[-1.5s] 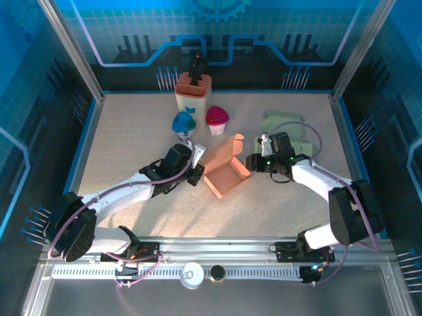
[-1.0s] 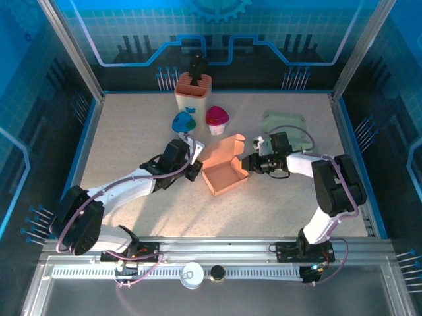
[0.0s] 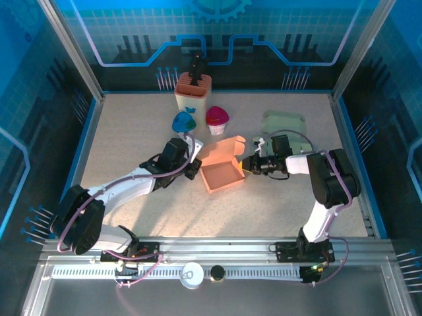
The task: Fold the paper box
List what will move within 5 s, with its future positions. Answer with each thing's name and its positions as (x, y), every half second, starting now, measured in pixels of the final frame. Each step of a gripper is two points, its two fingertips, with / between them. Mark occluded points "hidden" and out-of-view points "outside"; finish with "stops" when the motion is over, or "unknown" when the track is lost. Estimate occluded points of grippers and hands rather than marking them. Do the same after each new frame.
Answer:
robot's right gripper: (239, 167)/(240, 168) (237, 168)/(237, 168) (236, 171)/(239, 171) (239, 169)/(239, 169) (238, 173)/(242, 172) (241, 171)/(241, 171) (240, 173)/(242, 172) (242, 172)/(242, 172) (236, 169)/(246, 166) (240, 169)/(251, 167) (249, 149)/(261, 148)

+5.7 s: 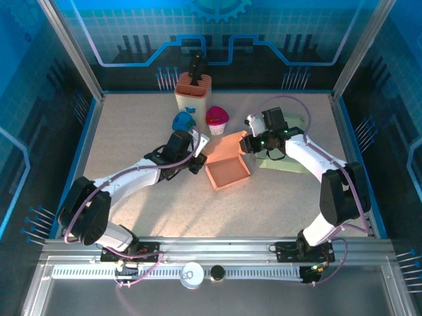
orange paper box: (226, 161) (225, 160) (223, 158) (223, 157) (223, 158) (223, 159) (222, 159) (221, 159) (220, 160) (225, 170) (227, 171)
robot's left gripper: (204, 158)/(205, 158) (201, 155)/(206, 159) (200, 150)/(204, 153) (192, 148)/(202, 154) (193, 149)/(201, 153) (201, 151)/(202, 151) (200, 147)/(200, 147) (202, 148)/(202, 148) (202, 153)/(202, 153) (208, 159)/(208, 159) (207, 160)/(208, 160)
robot's right gripper: (242, 146)/(247, 143) (243, 144)/(243, 144) (243, 144)/(243, 144) (242, 144)/(242, 144) (241, 145)/(241, 145) (241, 145)/(241, 145) (240, 147)/(240, 147) (239, 148)/(239, 148) (238, 154)/(238, 154) (236, 161)/(248, 161) (241, 170)/(252, 174)

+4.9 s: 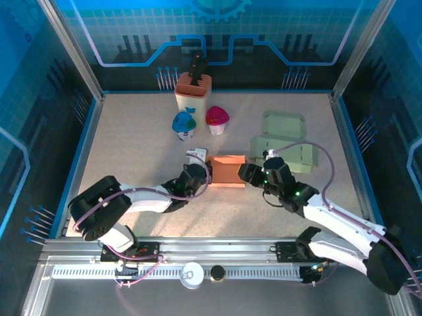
robot's left gripper: (207, 160)/(207, 160) (208, 162)/(208, 162) (210, 164)/(210, 164) (210, 165)/(210, 165) (208, 167)/(212, 167) (201, 172)/(213, 175) (195, 168)/(208, 167) (204, 175)/(215, 173) (212, 173)/(218, 172) stops
robot's right gripper: (241, 168)/(252, 172) (238, 168)/(246, 174) (231, 155)/(236, 163) (235, 155)/(237, 162) (235, 161)/(235, 162) (236, 166)/(236, 166) (237, 172)/(237, 173) (241, 179)/(242, 184) (242, 178)/(246, 188) (257, 167)/(268, 175) (250, 171)/(259, 174)

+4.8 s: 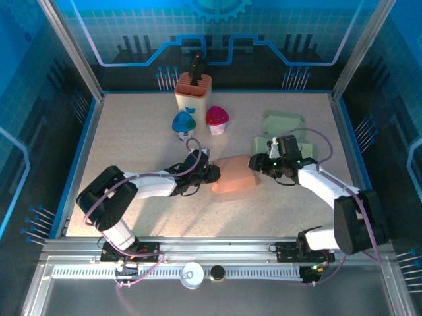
robot's left gripper: (212, 173)/(218, 172) (211, 173)/(218, 172) (210, 175)/(217, 174) (210, 177)/(217, 176) (212, 175)/(215, 174) (207, 173)/(210, 172) (200, 168)/(210, 168) (216, 175)/(226, 189) (218, 171)/(224, 186) (221, 170)/(225, 181) (222, 176)/(224, 183)
robot's right gripper: (250, 164)/(260, 168) (250, 170)/(256, 172) (248, 169)/(255, 171) (247, 169)/(255, 171) (244, 169)/(254, 172) (238, 170)/(246, 173) (234, 167)/(238, 171) (239, 162)/(242, 168) (240, 165)/(243, 172) (240, 165)/(243, 172) (245, 162)/(249, 175)

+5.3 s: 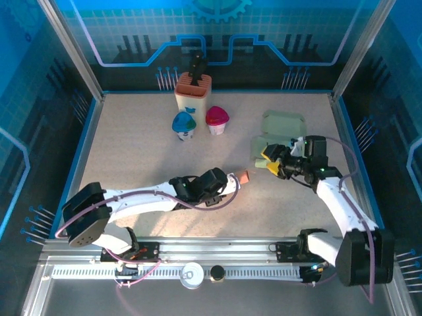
orange paper box: (228, 180) (222, 179) (219, 181) (219, 180) stops
robot's left gripper: (220, 182)/(222, 189) (214, 184)/(217, 191) (210, 182)/(214, 191) (210, 180)/(213, 191) (210, 177)/(214, 189) (211, 177)/(215, 186) stops
robot's right gripper: (262, 153)/(267, 165) (255, 168)/(266, 169) (244, 180)/(258, 178) (239, 174)/(254, 175) (237, 174)/(249, 176) (237, 174)/(250, 175) (242, 162)/(253, 160) (239, 165)/(246, 162) (238, 167)/(242, 165) (239, 166)/(239, 166) (239, 168)/(239, 168)

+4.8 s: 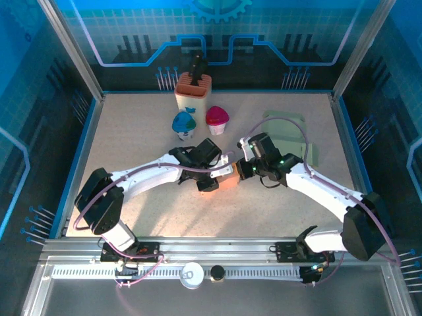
robot's left gripper: (211, 177)/(214, 186) (211, 171)/(216, 182) (207, 162)/(215, 174) (187, 173)/(198, 179) (191, 179)/(196, 182) (194, 178)/(196, 179) (196, 176)/(199, 177) (197, 176)/(198, 176) (197, 176)/(202, 177) (195, 176)/(202, 177) (187, 174)/(196, 176)

